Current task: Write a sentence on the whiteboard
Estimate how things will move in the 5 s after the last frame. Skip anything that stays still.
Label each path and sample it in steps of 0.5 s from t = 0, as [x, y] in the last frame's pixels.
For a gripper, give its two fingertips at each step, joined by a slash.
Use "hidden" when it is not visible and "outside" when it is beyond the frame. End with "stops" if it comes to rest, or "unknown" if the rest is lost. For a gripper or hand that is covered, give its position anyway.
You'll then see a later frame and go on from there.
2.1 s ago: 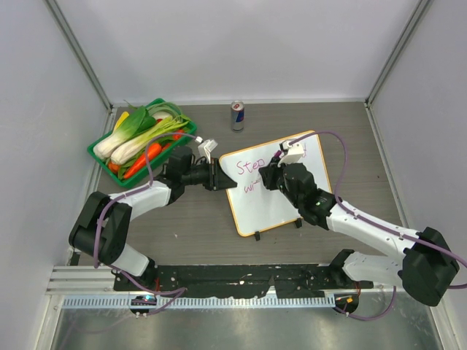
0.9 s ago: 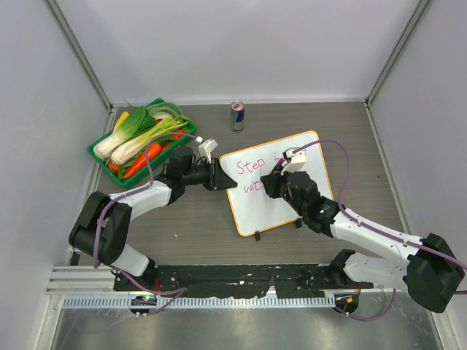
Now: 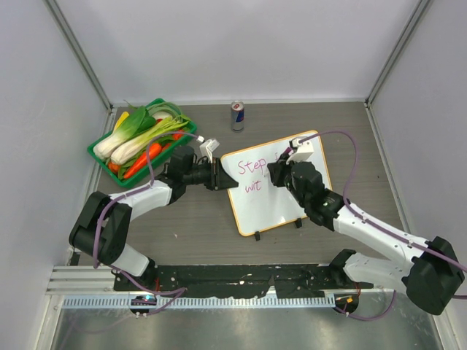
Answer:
marker with magenta cap: [277, 163] [274, 162] [274, 165] [275, 171] [276, 171] [278, 169] [279, 168] [280, 170] [283, 171] [288, 167] [291, 165]
robot's left gripper: [235, 184]/[237, 185] [235, 184]/[237, 185] [235, 184]/[237, 185] [235, 184]/[238, 185] [235, 184]/[238, 185] [236, 184]/[238, 185] [236, 184]/[238, 185] [236, 184]/[238, 185] [236, 184]/[238, 185] [231, 189]/[240, 192] [211, 186]/[226, 191]
robot's right gripper: [270, 165]/[273, 164] [268, 164]/[271, 164] [268, 168]/[270, 168] [268, 175]/[271, 175] [268, 176]/[271, 176] [271, 171]/[273, 170] [272, 170]/[275, 169] [273, 172]/[276, 172] [275, 176]/[278, 176] [279, 167]/[282, 167] [282, 167]/[285, 167]

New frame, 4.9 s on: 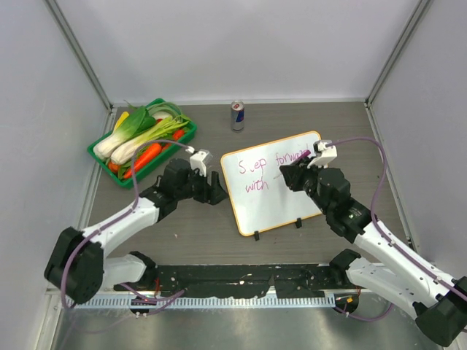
marker with magenta cap: [292, 165] [288, 166] [288, 165] [288, 163] [282, 159] [278, 168] [279, 172] [278, 174] [279, 175] [288, 173] [290, 173]
robot's left gripper: [214, 190]/[228, 194] [238, 173]/[251, 182] [264, 179]/[273, 188] [272, 182]/[273, 182] [267, 182]/[267, 182] [264, 190]/[264, 191] [262, 194]/[263, 195] [261, 195]/[262, 196] [250, 188]/[259, 202] [215, 188]/[231, 190] [235, 177]/[238, 177]
robot's right gripper: [283, 167]/[285, 167] [277, 169]/[279, 169] [273, 169]/[275, 169] [273, 169]/[275, 169] [269, 171]/[276, 169] [263, 174]/[268, 171] [263, 178]/[264, 177] [263, 181]/[263, 180] [265, 180]/[266, 179] [278, 176]/[280, 175] [280, 176]/[282, 176]

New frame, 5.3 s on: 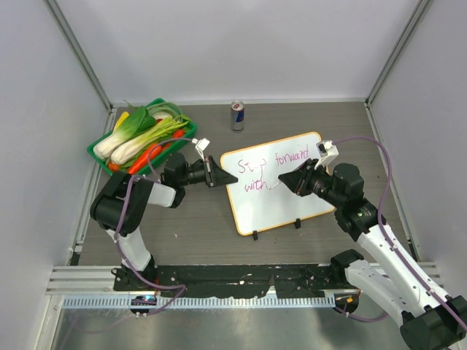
whiteboard with yellow frame: [278, 183] [268, 184] stops
marker with magenta cap: [291, 174] [293, 173] [293, 171] [294, 168] [290, 165] [290, 162] [290, 161] [290, 162] [290, 169] stops
robot's left gripper: [236, 178]/[236, 178] [226, 180]/[226, 180] [230, 183]/[230, 183] stops
robot's right gripper: [281, 176]/[283, 176] [282, 175]/[284, 174] [283, 173]/[286, 173] [283, 173]/[285, 172] [279, 167]/[281, 167] [280, 163]/[283, 163] [280, 162]/[283, 162] [280, 163]/[283, 163] [281, 171]/[284, 171] [280, 172]/[283, 172] [281, 168]/[284, 168]

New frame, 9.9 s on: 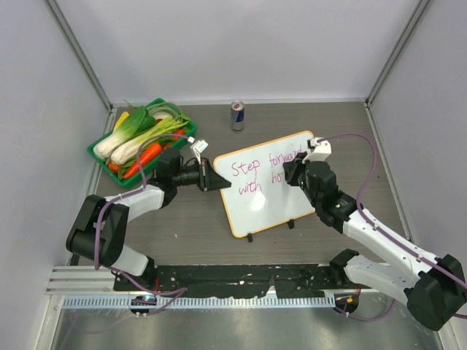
marker with magenta cap: [294, 162] [296, 162] [297, 163] [298, 171] [299, 172] [297, 164] [297, 161] [299, 162] [299, 164] [306, 163] [308, 162]
robot's right gripper: [285, 164]/[288, 164] [289, 163]/[292, 163] [289, 165]/[292, 165] [291, 175]/[294, 175] [291, 172]/[294, 173] [289, 164]/[292, 164] [292, 162]/[295, 163] [293, 164]/[296, 165] [290, 167]/[293, 168] [297, 164]/[300, 165] [298, 163]/[301, 164]

